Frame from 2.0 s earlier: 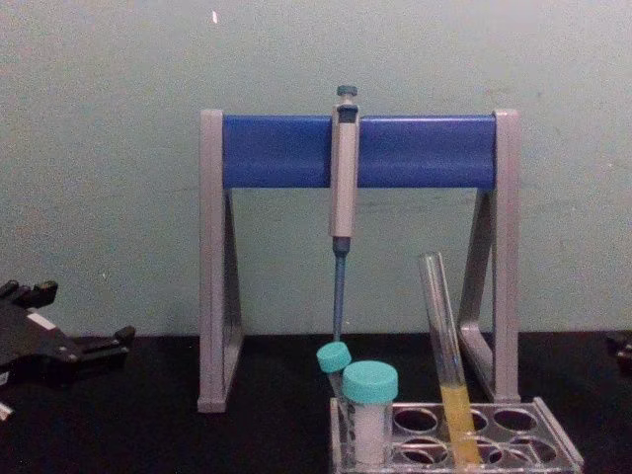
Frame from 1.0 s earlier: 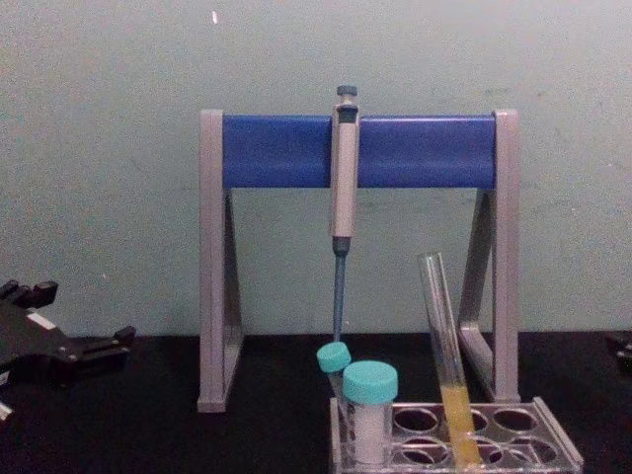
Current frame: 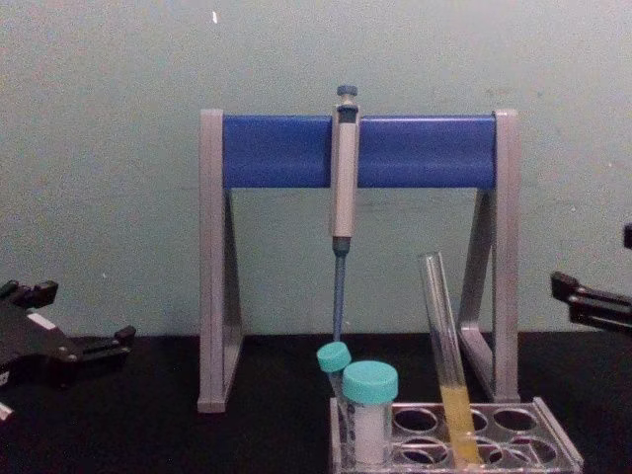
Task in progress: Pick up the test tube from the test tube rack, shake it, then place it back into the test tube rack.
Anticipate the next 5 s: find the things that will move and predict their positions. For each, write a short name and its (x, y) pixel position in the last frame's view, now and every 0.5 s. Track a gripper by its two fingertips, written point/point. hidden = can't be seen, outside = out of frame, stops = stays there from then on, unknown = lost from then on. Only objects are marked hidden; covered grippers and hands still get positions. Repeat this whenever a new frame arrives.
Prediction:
glass test tube with yellow liquid: (450, 364) (450, 364) (450, 364) (450, 364) (450, 364) (450, 364) (451, 364) (451, 364) (452, 361) (455, 354) (460, 328)
robot's right gripper: (560, 281)/(630, 231) (475, 273)/(540, 222) (420, 300)/(480, 254) (405, 321)/(463, 282) (404, 335)/(460, 296) (406, 336)/(462, 297) (408, 333)/(456, 299) (423, 323)/(444, 308) (428, 320)/(442, 311) (429, 320)/(443, 310) (440, 279)/(454, 271)

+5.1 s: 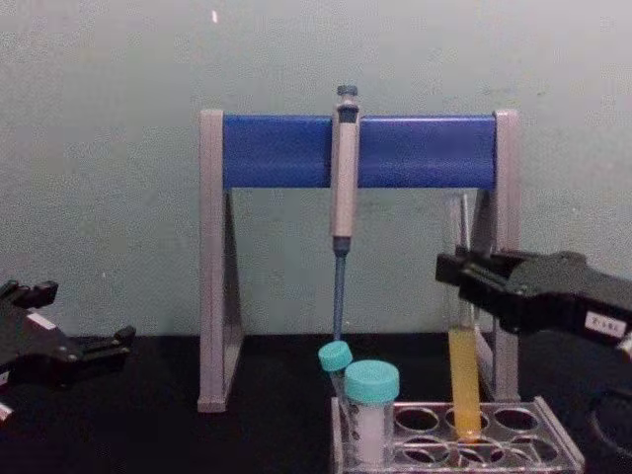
glass test tube with yellow liquid: (461, 317) (487, 260) (491, 244) (476, 250) (491, 250) (549, 243) (524, 217) (492, 218) (524, 243) (566, 242) (529, 219)
robot's right gripper: (443, 267)/(457, 259) (479, 195)/(494, 189) (493, 187)/(509, 181) (460, 189)/(474, 182) (481, 204)/(493, 196) (547, 199)/(561, 190) (515, 159)/(531, 152) (484, 157)/(497, 153) (505, 188)/(515, 185) (562, 185)/(575, 176) (519, 164)/(535, 155)

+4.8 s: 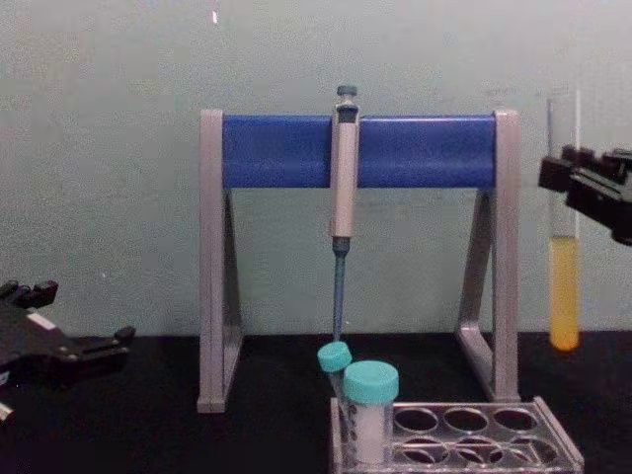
glass test tube with yellow liquid: (564, 221) (488, 217) (480, 223) (540, 238) (514, 227) (490, 218) (496, 244) (545, 237) (486, 247) (479, 268) (474, 294)
robot's right gripper: (549, 167)/(564, 158) (466, 164)/(482, 156) (456, 160)/(468, 154) (541, 179)/(551, 170) (527, 169)/(541, 159) (478, 159)/(492, 153) (484, 181)/(494, 174) (533, 180)/(545, 172) (478, 187)/(490, 181) (470, 210)/(482, 203) (463, 239)/(475, 232)

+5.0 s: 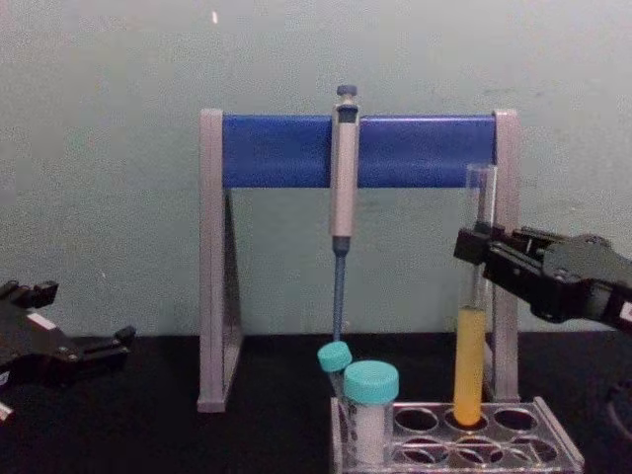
glass test tube with yellow liquid: (474, 294) (470, 317) (467, 335) (464, 346) (462, 353) (460, 360) (461, 363) (461, 363) (450, 365) stops
robot's right gripper: (463, 239)/(475, 232) (459, 261)/(471, 253) (454, 279)/(465, 271) (448, 293)/(460, 285) (442, 310)/(454, 301) (442, 318)/(453, 309) (443, 321)/(454, 312) (443, 321)/(455, 313) (441, 323)/(455, 312) (427, 331)/(463, 303) (422, 337)/(471, 299)

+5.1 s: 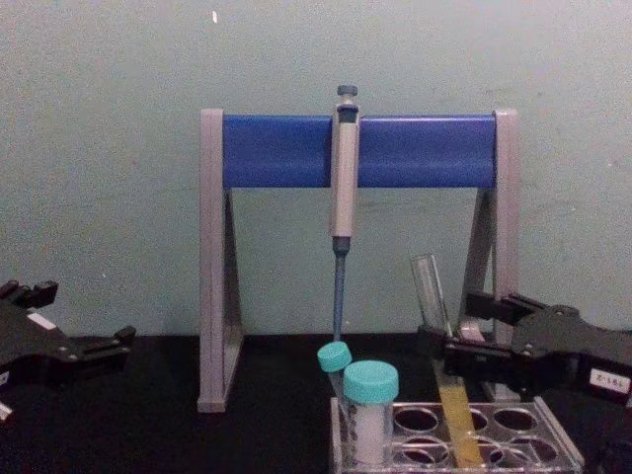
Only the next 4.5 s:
robot's right gripper: (422, 337)/(471, 299) (449, 267)/(506, 232) (544, 291)/(620, 263) (554, 343)/(628, 316) stops

